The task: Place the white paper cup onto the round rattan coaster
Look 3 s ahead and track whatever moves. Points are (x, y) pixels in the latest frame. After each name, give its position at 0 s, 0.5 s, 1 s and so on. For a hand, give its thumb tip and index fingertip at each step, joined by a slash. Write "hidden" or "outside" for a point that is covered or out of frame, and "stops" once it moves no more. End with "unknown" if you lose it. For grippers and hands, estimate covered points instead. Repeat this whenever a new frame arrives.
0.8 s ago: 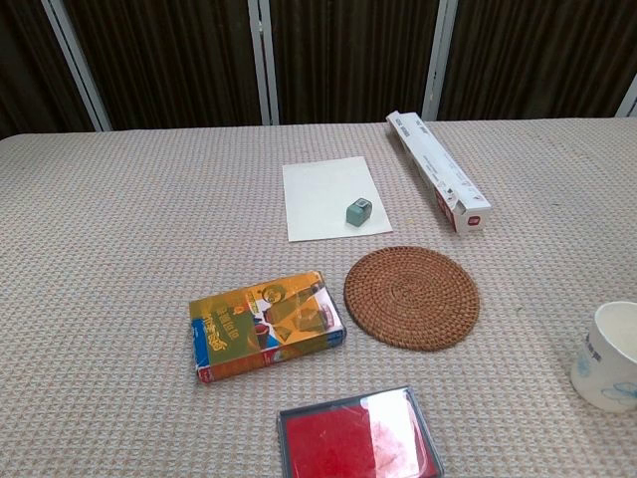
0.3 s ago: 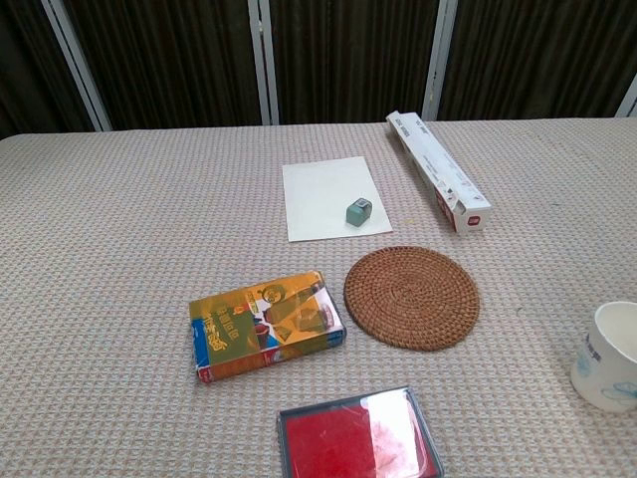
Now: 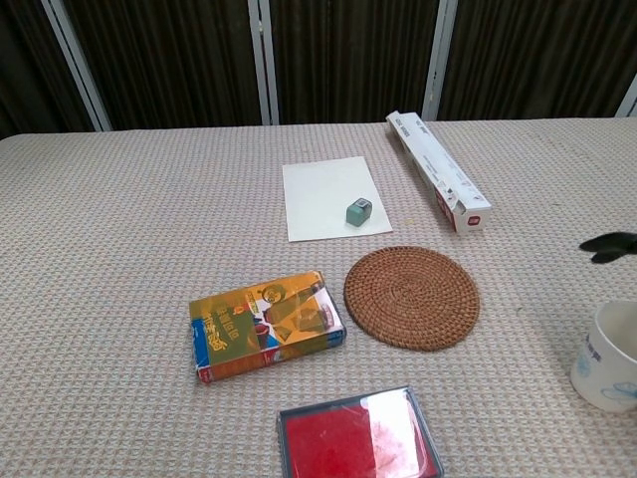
white paper cup: (616, 356) (616, 356) (607, 348) (514, 285) (454, 252) (448, 260) (448, 260)
robot hand: (635, 349)/(580, 246) (635, 376)/(536, 283) (626, 372)/(547, 293) (522, 305)/(462, 240) (453, 272)/(403, 212) (455, 278)/(395, 192) (472, 270)/(399, 150)

